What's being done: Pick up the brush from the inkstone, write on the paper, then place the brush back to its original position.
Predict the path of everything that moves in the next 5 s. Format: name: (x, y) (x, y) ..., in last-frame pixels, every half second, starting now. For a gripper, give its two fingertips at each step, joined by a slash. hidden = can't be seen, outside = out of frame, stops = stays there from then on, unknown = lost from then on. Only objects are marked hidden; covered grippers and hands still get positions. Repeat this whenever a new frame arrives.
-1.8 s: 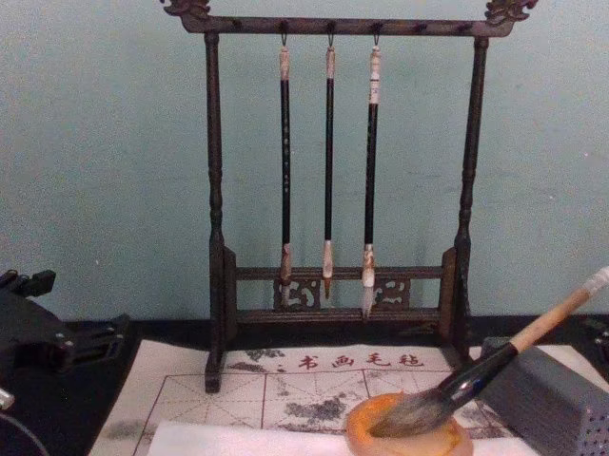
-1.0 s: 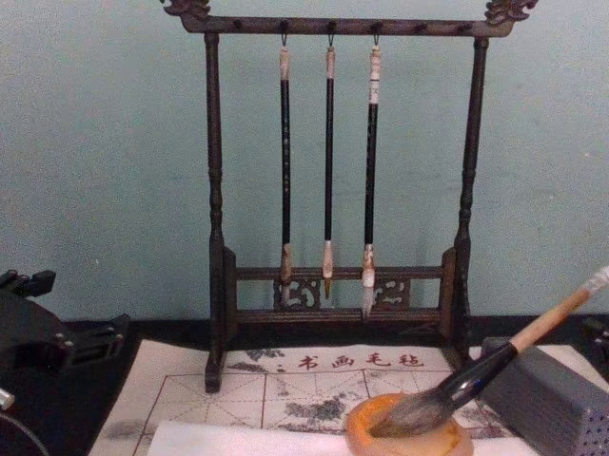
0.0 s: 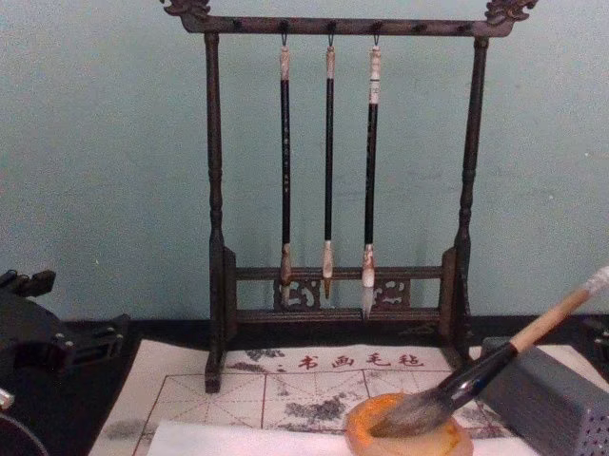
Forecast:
robot's right gripper: (591, 324)/outside (591, 324)/outside (592, 324)/outside (589, 317)/outside (580, 302)/outside (566, 282)/outside (548, 279)/(601, 326) (537, 269)/(583, 323) (531, 269)/(573, 327) (529, 264)/(570, 323) (528, 264)/(569, 322)

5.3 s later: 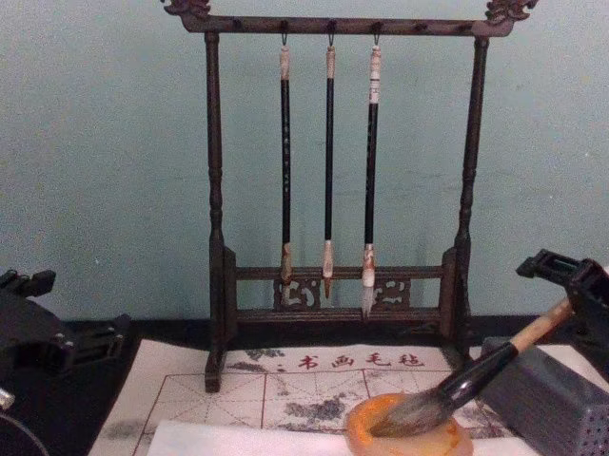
large calligraphy brush with wooden and black handle: (487, 369) (487, 368) (485, 364) (487, 345) (493, 308) (499, 270) (492, 266) (495, 266) (501, 283) (513, 321) (528, 358)
robot's right gripper: (530, 266)/(566, 319) (538, 279)/(557, 307) (546, 288)/(554, 299) (544, 270)/(552, 281) (546, 218)/(555, 228) (530, 169)/(541, 174) (505, 162)/(516, 163) (509, 152)/(520, 152) (513, 159)/(522, 158) (517, 189)/(525, 185) (525, 220)/(530, 212)

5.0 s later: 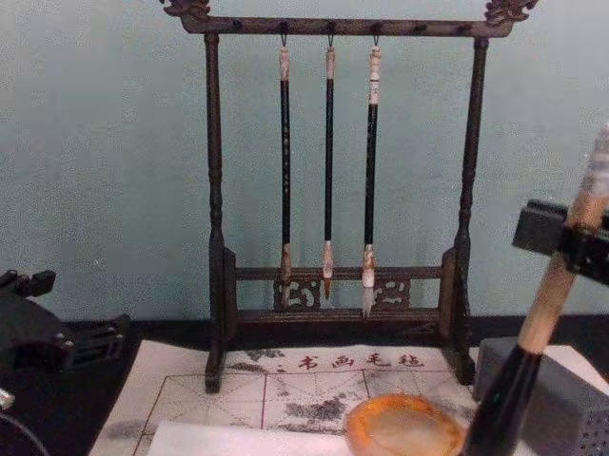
large calligraphy brush with wooden and black handle: (529, 356) (515, 382) (509, 407) (508, 417) (520, 427) (536, 429) (561, 430) (583, 427) (594, 394) (572, 313) (541, 271)
robot's right gripper: (525, 218)/(531, 211) (506, 249)/(512, 240) (499, 273)/(503, 263) (496, 284)/(500, 273) (506, 299)/(510, 287) (524, 300)/(527, 288) (549, 303)/(552, 290) (572, 301)/(575, 289) (587, 267)/(590, 257) (580, 185)/(586, 185) (571, 157)/(577, 166)

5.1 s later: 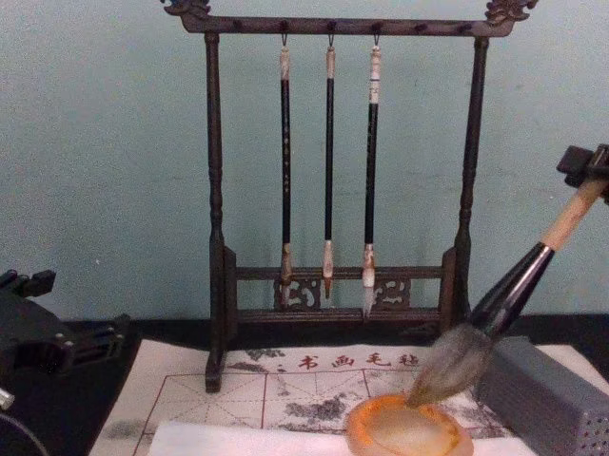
large calligraphy brush with wooden and black handle: (535, 262) (513, 290) (505, 307) (501, 322) (492, 335) (488, 346) (486, 354) (484, 360) (484, 362) (485, 365) (487, 370)
robot's right gripper: (571, 159)/(577, 169) (555, 201)/(562, 212) (557, 236)/(565, 247) (561, 247)/(569, 259) (551, 259)/(559, 271) (546, 267)/(554, 279) (544, 275)/(553, 287) (543, 282)/(551, 294) (543, 285)/(552, 297) (538, 279)/(554, 300) (527, 266)/(562, 312)

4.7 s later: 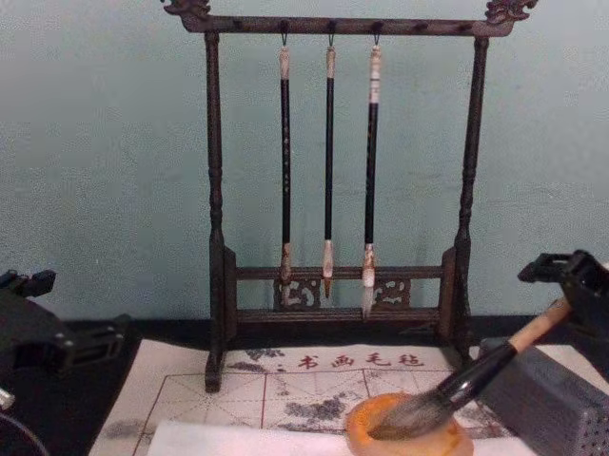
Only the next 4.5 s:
robot's right gripper: (533, 274)/(557, 305) (524, 260)/(568, 318) (524, 260)/(569, 319) (552, 269)/(599, 330) (583, 281)/outside (562, 310)/outside (543, 356)/outside stops

